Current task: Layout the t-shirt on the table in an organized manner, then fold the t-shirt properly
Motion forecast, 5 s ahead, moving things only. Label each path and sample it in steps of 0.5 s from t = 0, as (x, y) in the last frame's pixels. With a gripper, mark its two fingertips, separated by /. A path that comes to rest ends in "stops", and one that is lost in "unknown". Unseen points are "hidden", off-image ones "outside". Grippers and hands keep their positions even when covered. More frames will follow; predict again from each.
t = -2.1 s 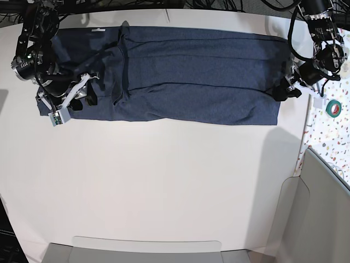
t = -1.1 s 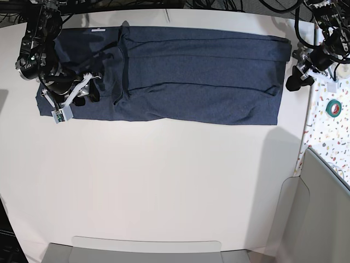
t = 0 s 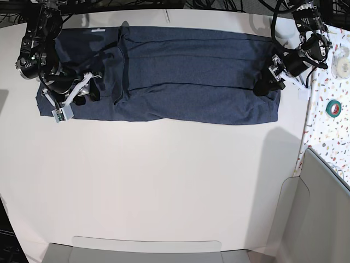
navy t-shirt: (159, 76) (159, 76) (157, 76) (142, 75) (127, 75) (121, 75) (118, 75) (116, 75) stops
robot's left gripper: (258, 78)/(253, 84) (258, 83)/(258, 83) (256, 92)/(256, 92) (233, 96)/(232, 96) (183, 97)/(183, 97) (159, 81)/(159, 81) (139, 81)/(139, 80) (132, 81)/(132, 81) (128, 88)/(119, 80) (146, 118)/(140, 114) (183, 87)/(176, 82)
robot's right gripper: (99, 93)/(87, 96) (99, 92)/(87, 94) (98, 97)/(86, 100) (62, 104)/(51, 103) (50, 96)/(39, 94) (49, 93)/(38, 90) (54, 89)/(44, 87) stops

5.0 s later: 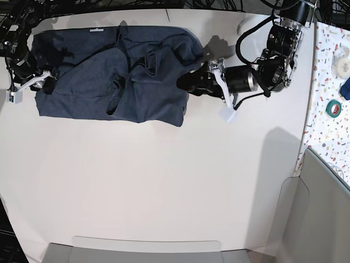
robot's left gripper: (183, 87)/(176, 82) (184, 78)/(173, 67) (159, 56)/(152, 41) (153, 51)/(145, 36) (159, 58)/(150, 44) (158, 54)/(149, 40) (155, 57)/(145, 44) (156, 58)/(147, 45) (153, 53)/(152, 51) (145, 59)/(144, 58) (146, 59)/(143, 56)
robot's right gripper: (54, 88)/(44, 85) (54, 88)/(44, 86) (55, 85)/(45, 82) (55, 85)/(45, 82) (55, 85)/(45, 82) (55, 83)/(45, 80) (58, 82)/(48, 79) stops

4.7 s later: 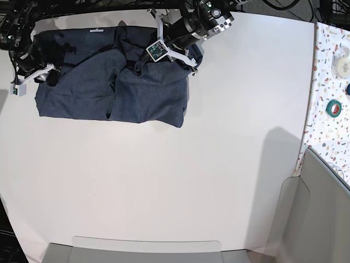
robot's left gripper: (145, 59)/(144, 57) (146, 60)/(143, 56) (148, 58)/(147, 56) (127, 49)/(127, 47) (112, 39)/(111, 37) (127, 47)/(122, 32) (118, 54)/(115, 47) (165, 83)/(164, 83) (177, 74)/(177, 74) (189, 67)/(188, 67) (167, 42)/(167, 42)
robot's right gripper: (58, 80)/(48, 77) (58, 80)/(48, 77) (58, 80)/(48, 77) (58, 81)/(48, 78) (58, 81)/(48, 78) (59, 84)/(49, 81) (72, 131)/(61, 130) (160, 141)/(160, 141) (186, 114)/(186, 115) (173, 95)/(173, 95) (176, 103)/(176, 103)

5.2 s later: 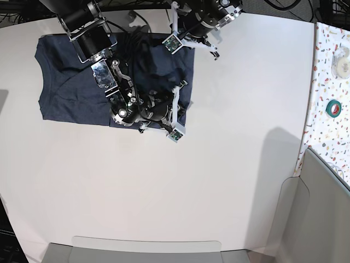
navy t-shirt: (116, 80) (104, 78) stops
robot's left gripper: (170, 41)/(170, 41) (169, 42)/(169, 41) (176, 54)/(176, 54) (195, 86)/(194, 86) (149, 76)/(149, 75) (143, 75)/(143, 75) (161, 51)/(161, 51) stops
robot's right gripper: (176, 104)/(175, 105) (153, 122)/(153, 123) (146, 147)/(135, 151) (108, 124)/(97, 124) (140, 123)/(138, 123) (140, 113)/(137, 113) (130, 114)/(128, 114) (130, 138)/(119, 139) (61, 125)/(51, 120) (28, 64)/(24, 58) (35, 53)/(35, 46)

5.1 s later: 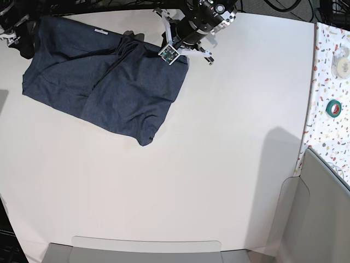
navy t-shirt: (104, 78) (104, 78) (105, 78) (106, 78) (116, 81) (127, 85) (135, 87) (139, 90) (150, 97) (163, 107) (171, 112)
robot's left gripper: (161, 51)/(161, 51) (161, 51)/(161, 51) (161, 52)/(161, 52) (172, 66)/(172, 66) (190, 77)/(190, 77) (191, 73)/(191, 73) (191, 70)/(191, 70) (191, 67)/(191, 66) (191, 65)/(190, 65) (184, 58)/(183, 58) (184, 57)/(183, 57)
robot's right gripper: (36, 54)/(34, 47) (50, 69)/(47, 62) (64, 71)/(60, 65) (69, 66)/(67, 65) (69, 66)/(67, 65) (106, 83)/(103, 83) (137, 94)/(134, 94) (132, 101)/(129, 101) (160, 114)/(153, 115) (200, 110)/(185, 120) (211, 101)/(203, 120)

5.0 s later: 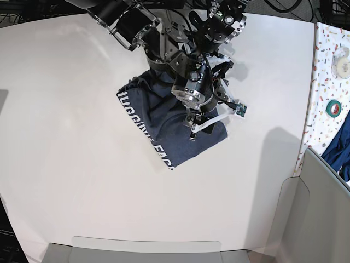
robot's left gripper: (184, 57)/(183, 57) (183, 55)/(182, 55) (183, 55)/(182, 55) (182, 55)/(181, 55) (182, 55)/(182, 55) (182, 56)/(182, 56) (182, 56)/(181, 56) (182, 56)/(181, 56) (210, 75)/(210, 75) (167, 104)/(167, 104) (148, 82)/(148, 82)
robot's right gripper: (211, 101)/(203, 120) (180, 145)/(162, 159) (103, 121)/(103, 121) (131, 131)/(131, 131) (200, 109)/(200, 109) (177, 136)/(176, 136) (144, 122)/(144, 122) (187, 100)/(187, 101) (160, 147)/(160, 147) (166, 177)/(165, 177) (188, 186)/(188, 186)

